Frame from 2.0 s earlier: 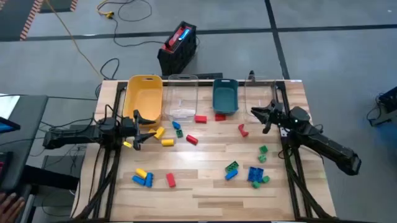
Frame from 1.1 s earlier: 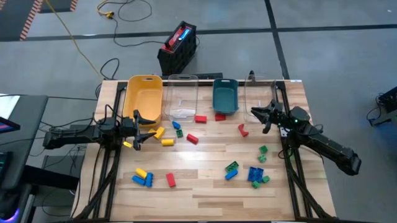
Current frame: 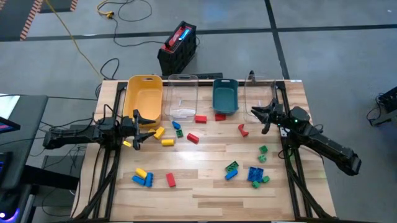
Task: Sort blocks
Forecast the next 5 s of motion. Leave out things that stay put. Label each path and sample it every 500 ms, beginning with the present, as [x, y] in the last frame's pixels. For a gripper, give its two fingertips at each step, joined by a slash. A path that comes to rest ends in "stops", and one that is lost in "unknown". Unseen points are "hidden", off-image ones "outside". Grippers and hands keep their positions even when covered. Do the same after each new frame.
robot's right gripper: [250, 111]/[251, 108] [251, 110]/[251, 108] [249, 126]/[249, 123] [240, 141]/[239, 137] [227, 161]/[226, 150] [229, 170]/[227, 158] [230, 184]/[226, 172] [231, 180]/[228, 171] [230, 176]/[228, 173] [227, 170]/[226, 166] [244, 115]/[246, 112]

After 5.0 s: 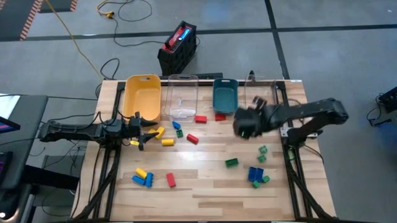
long green block: [231, 163] [231, 163] [231, 163] [231, 163] [230, 163] [230, 164] hidden hidden [211, 150] hidden hidden
robot's right gripper: [244, 115]/[246, 112] [256, 102]/[259, 100] [255, 106]/[261, 101] [242, 125]/[247, 117] [241, 171]/[242, 161] [228, 168]/[229, 157] [231, 168]/[231, 157] [230, 164]/[230, 159] [205, 146]/[206, 142] [217, 104]/[220, 101] [222, 104]/[225, 101]

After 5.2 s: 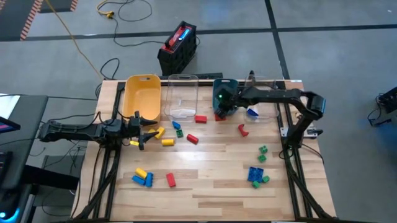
robot's right gripper: [220, 106]/[224, 102] [222, 105]/[227, 98] [227, 152]/[229, 142] [241, 157]/[246, 149] [251, 171]/[256, 162] [256, 185]/[260, 176] [257, 188]/[263, 179] [257, 190]/[262, 182] [264, 184]/[270, 177] [266, 185]/[268, 175] [265, 185]/[265, 177]

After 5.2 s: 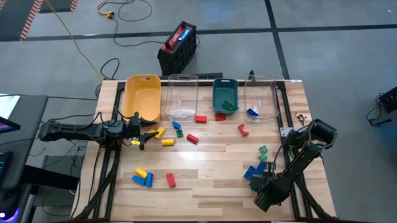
robot's left gripper: [157, 123]/[159, 132] [157, 124]/[159, 132] [157, 123]/[159, 132] [157, 123]/[159, 132] [157, 123]/[159, 132] [157, 122]/[159, 131] [157, 122]/[159, 131] [157, 123]/[159, 131] [158, 126]/[159, 136] [158, 130]/[159, 140] [158, 131]/[159, 141]
robot's right gripper: [266, 182]/[266, 177] [264, 181]/[265, 177] [252, 155]/[254, 151] [242, 121]/[244, 118] [226, 102]/[229, 99] [219, 107]/[224, 101] [217, 118]/[222, 110] [218, 145]/[223, 136] [217, 152]/[222, 143] [212, 158]/[217, 150] [214, 156]/[220, 148]

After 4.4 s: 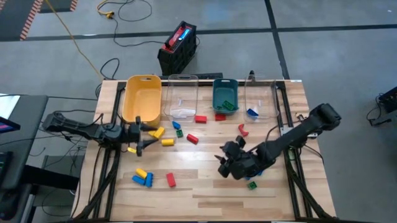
red rectangular block: [171, 180] [171, 180] [171, 180] [171, 180] [171, 179] [172, 177] [177, 163] [181, 141] hidden hidden hidden
robot's left gripper: [158, 130]/[159, 140] [158, 131]/[159, 141] [157, 145]/[155, 155] [168, 166]/[162, 176] [175, 180]/[168, 188] [173, 173]/[170, 178] [182, 159]/[180, 164] [183, 129]/[183, 135] [153, 99]/[157, 103] [144, 103]/[148, 106] [143, 104]/[149, 108]
robot's right gripper: [214, 156]/[219, 148] [213, 156]/[219, 148] [206, 158]/[211, 150] [208, 149]/[215, 142] [211, 150]/[218, 143] [218, 150]/[225, 143] [214, 153]/[220, 147] [207, 154]/[213, 147] [213, 148]/[220, 142] [210, 140]/[216, 134] [210, 138]/[215, 133]

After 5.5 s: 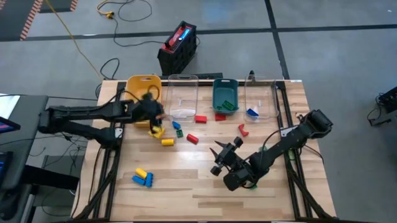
red rounded block: [192, 139] hidden hidden hidden hidden hidden hidden [149, 100] hidden hidden [137, 98]
robot's left gripper: [166, 107]/[168, 117] [184, 134]/[181, 143] [194, 137]/[191, 144] [195, 139]/[192, 145] [192, 142]/[190, 146] [191, 132]/[190, 137] [162, 106]/[164, 111] [147, 100]/[151, 103] [150, 97]/[156, 103] [178, 109]/[179, 119] [199, 123]/[196, 132]
robot's right gripper: [210, 149]/[215, 142] [210, 157]/[215, 150] [210, 157]/[215, 150] [210, 156]/[215, 150] [210, 156]/[215, 150] [209, 155]/[214, 149] [210, 157]/[214, 150] [208, 154]/[213, 148] [207, 153]/[212, 147] [212, 154]/[217, 147] [231, 141]/[237, 135]

